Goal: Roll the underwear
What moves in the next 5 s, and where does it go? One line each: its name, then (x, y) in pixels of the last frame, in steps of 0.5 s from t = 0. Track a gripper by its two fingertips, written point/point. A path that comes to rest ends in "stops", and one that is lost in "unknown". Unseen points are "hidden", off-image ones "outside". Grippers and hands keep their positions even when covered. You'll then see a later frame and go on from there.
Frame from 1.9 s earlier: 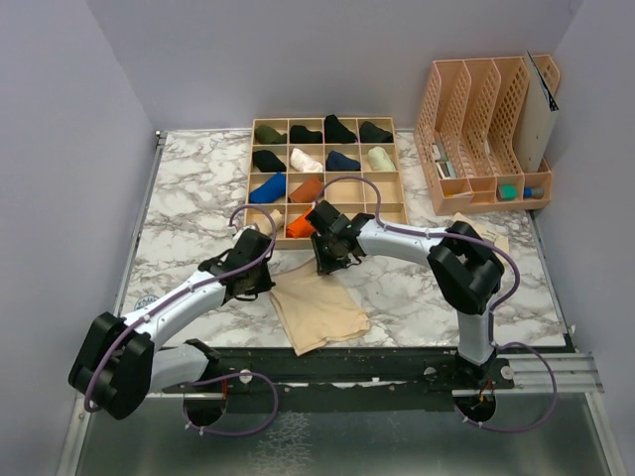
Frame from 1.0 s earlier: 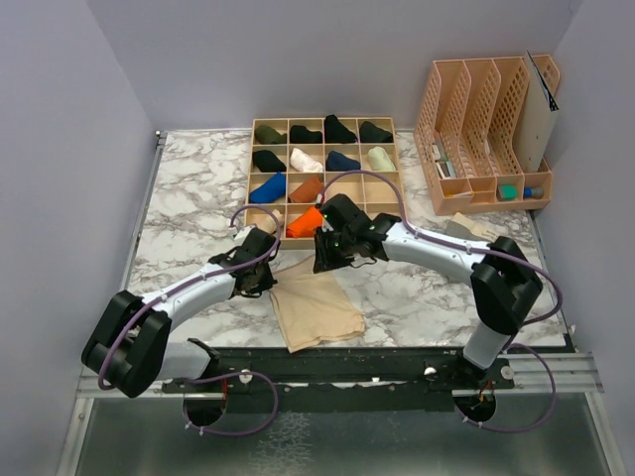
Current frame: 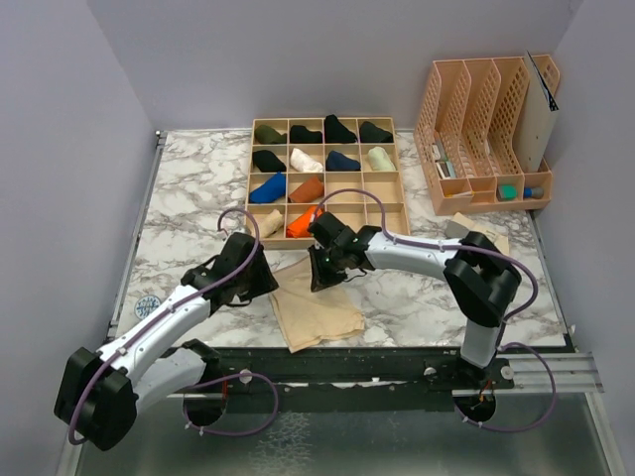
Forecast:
robot's left gripper: (263, 290)/(277, 284) (272, 305)/(283, 300) (278, 302)/(278, 302) (276, 305)/(276, 305) (274, 306)/(277, 305) (257, 293)/(275, 283) (253, 286)/(269, 276) (262, 280)/(272, 274) (259, 287)/(272, 278) (267, 281)/(272, 278) (270, 278)/(270, 278)
robot's right gripper: (312, 290)/(315, 290) (319, 290)/(322, 290) (328, 290)/(330, 290) (307, 272)/(309, 272) (313, 265)/(317, 263) (316, 284)/(328, 280) (288, 331)/(300, 322) (285, 340)/(298, 330) (288, 336)/(301, 326) (289, 335)/(303, 326) (286, 343)/(299, 332)

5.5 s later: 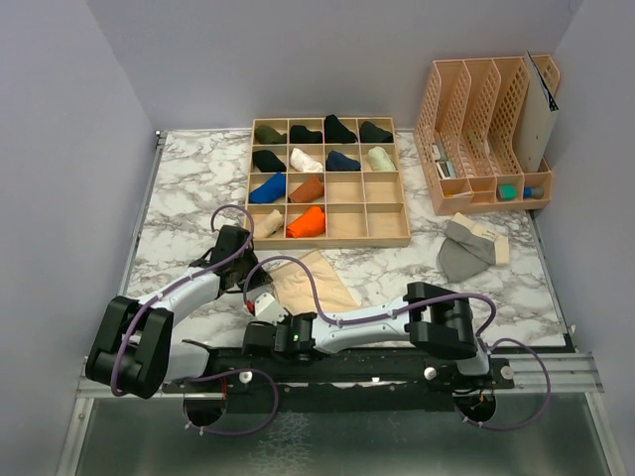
robot's left gripper: (269, 278)/(269, 278) (267, 281)/(267, 281) (253, 272)/(253, 272) (265, 261)/(265, 261) (286, 251)/(286, 251) (295, 248)/(299, 247) (243, 270)/(267, 258) (255, 287)/(275, 271) (269, 280)/(270, 279) (276, 262)/(277, 262) (254, 275)/(254, 275)
robot's right gripper: (288, 345)/(297, 337) (293, 341)/(294, 341) (289, 331)/(290, 331) (298, 326)/(298, 326) (314, 324)/(314, 324) (325, 322)/(325, 322) (327, 319)/(327, 319) (328, 319)/(328, 319) (329, 319)/(329, 319) (324, 316)/(325, 316) (291, 336)/(291, 336)

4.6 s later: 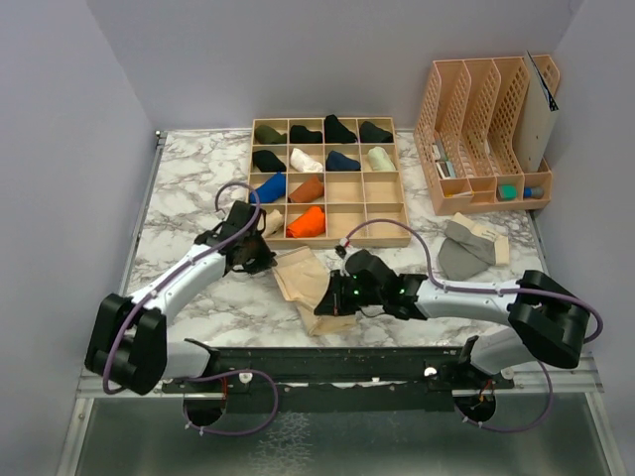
beige underwear: (312, 291) (301, 296) (298, 294) (307, 292) (314, 293) (318, 295) (321, 295) (322, 294) stops
robot's left gripper: (273, 263)/(273, 262) (249, 280)/(249, 280) (257, 263)/(257, 263) (279, 252)/(279, 252) (307, 246)/(307, 246) (323, 250)/(324, 250) (334, 253)/(334, 253) (335, 251)/(352, 250) (327, 238)/(361, 235) (278, 306)/(309, 299) (284, 316)/(314, 309)
robot's right gripper: (316, 312)/(316, 312) (293, 337)/(293, 337) (315, 312)/(315, 312) (323, 318)/(323, 318) (322, 320)/(322, 320) (325, 322)/(328, 322) (335, 321)/(347, 325) (364, 304)/(382, 313) (360, 296)/(365, 299) (328, 266)/(330, 266) (337, 266)/(339, 267)

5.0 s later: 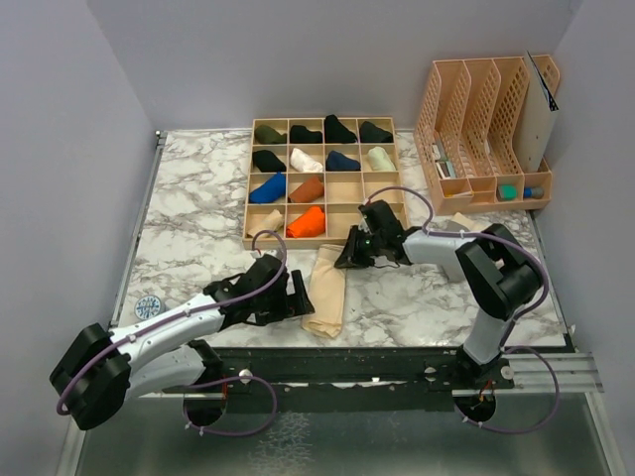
beige underwear: (326, 291) (335, 311) (340, 323) (340, 323) (339, 323) (333, 321) (318, 307) (317, 299) stops
robot's left gripper: (284, 317)/(313, 310) (284, 313)/(313, 306) (278, 303)/(309, 295) (266, 295)/(298, 283) (267, 292)/(299, 280) (265, 289)/(296, 277) (252, 286)/(283, 271) (261, 287)/(288, 273) (307, 315)/(324, 306) (323, 330)/(341, 324) (308, 330)/(326, 323)
robot's right gripper: (337, 266)/(339, 267) (353, 292)/(355, 294) (346, 279)/(364, 278) (359, 336)/(376, 334) (342, 348)/(359, 346) (325, 342)/(342, 341) (288, 304)/(307, 309) (323, 274)/(340, 275) (310, 257)/(317, 255) (322, 260)/(329, 257) (338, 273)/(346, 270)

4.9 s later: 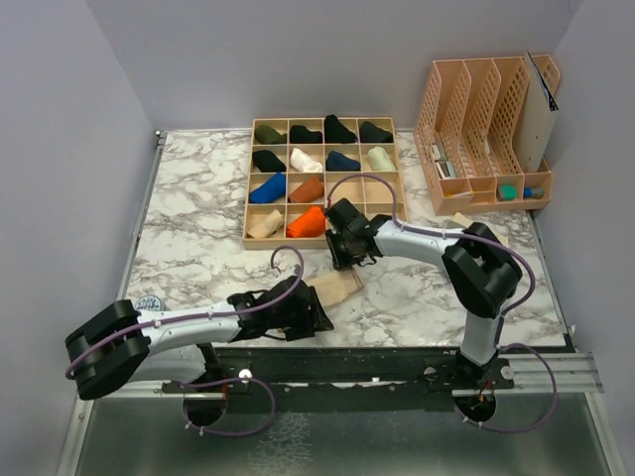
beige underwear: (319, 295) (314, 300) (305, 309) (302, 304) (308, 297) stops
robot's left gripper: (313, 332)/(331, 326) (284, 317)/(304, 305) (274, 299)/(301, 288) (282, 284)/(310, 277) (298, 260)/(326, 257) (276, 278)/(305, 274) (270, 319)/(290, 306) (277, 322)/(292, 312) (285, 328)/(297, 322) stops
robot's right gripper: (336, 267)/(343, 265) (336, 288)/(343, 288) (330, 311)/(336, 312) (323, 323)/(330, 325) (324, 320)/(332, 323) (327, 324)/(342, 327) (309, 329)/(323, 337) (304, 327)/(314, 336) (302, 327)/(310, 335) (303, 330)/(309, 336) (311, 335)/(312, 336)

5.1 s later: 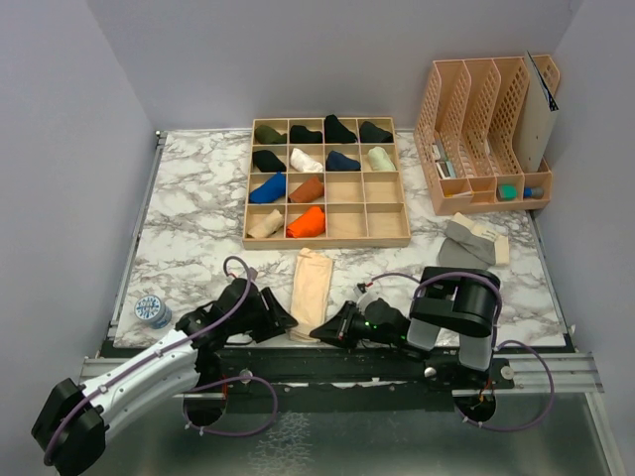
robot's right gripper: (313, 336)/(314, 337) (313, 335)/(313, 336) (312, 335)/(313, 336) (308, 330)/(320, 334) (318, 326)/(328, 314) (325, 336)/(324, 318) (316, 333)/(312, 320) (312, 335)/(308, 325) (308, 332)/(304, 325) (306, 331)/(304, 325) (301, 324)/(301, 323)

